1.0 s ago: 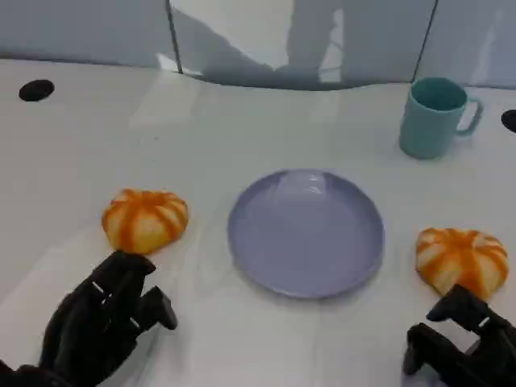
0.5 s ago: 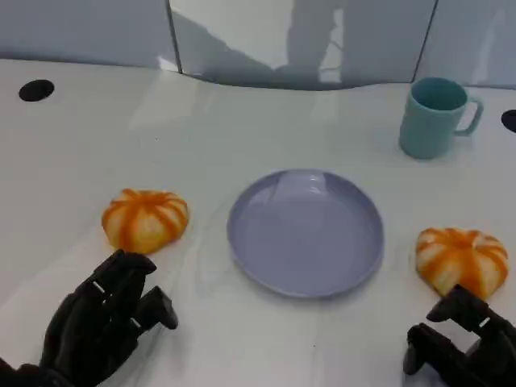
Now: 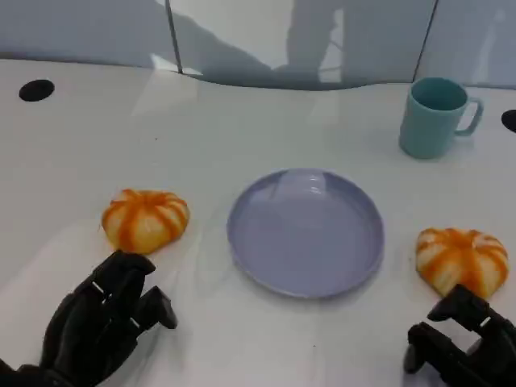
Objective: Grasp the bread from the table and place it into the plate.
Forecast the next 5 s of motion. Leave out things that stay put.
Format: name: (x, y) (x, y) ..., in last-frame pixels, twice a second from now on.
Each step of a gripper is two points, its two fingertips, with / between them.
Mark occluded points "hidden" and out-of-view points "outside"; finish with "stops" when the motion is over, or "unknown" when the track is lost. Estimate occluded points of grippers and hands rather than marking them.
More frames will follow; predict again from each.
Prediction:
orange striped bread bun: (145, 221) (145, 221) (145, 221) (145, 221) (145, 221) (146, 220) (152, 217) (154, 221) (167, 213) (223, 157) (267, 158)
left gripper: (173, 326)/(153, 268) (175, 295)/(159, 244) (160, 272)/(169, 183) (150, 275)/(173, 176) (149, 262)/(174, 184) (139, 249)/(163, 204) (141, 244)/(166, 203) (144, 249)/(167, 207) (158, 242)/(179, 199) (216, 192)/(234, 146) (255, 195)/(278, 148)
right gripper: (410, 372)/(430, 317) (406, 368)/(426, 314) (399, 360)/(418, 307) (399, 364)/(418, 310) (399, 367)/(419, 312) (401, 368)/(421, 313) (403, 371)/(423, 316) (404, 373)/(424, 318) (404, 375)/(424, 320) (399, 374)/(419, 318) (398, 374)/(417, 318)

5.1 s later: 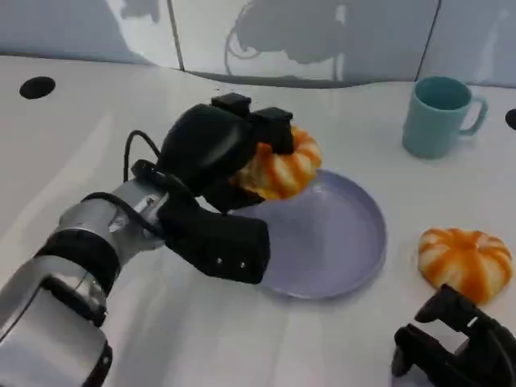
orange striped bread bun: (275, 161) (292, 200) (306, 225) (313, 236) (313, 250) stops
left gripper: (262, 198)/(286, 152) (272, 228)/(303, 188) (280, 248)/(319, 208) (282, 252)/(328, 201) (281, 244)/(322, 176) (280, 220)/(309, 136) (265, 200)/(265, 136) (232, 234)/(210, 182) (194, 299)/(163, 245) (177, 322)/(146, 268) (176, 330)/(148, 273)

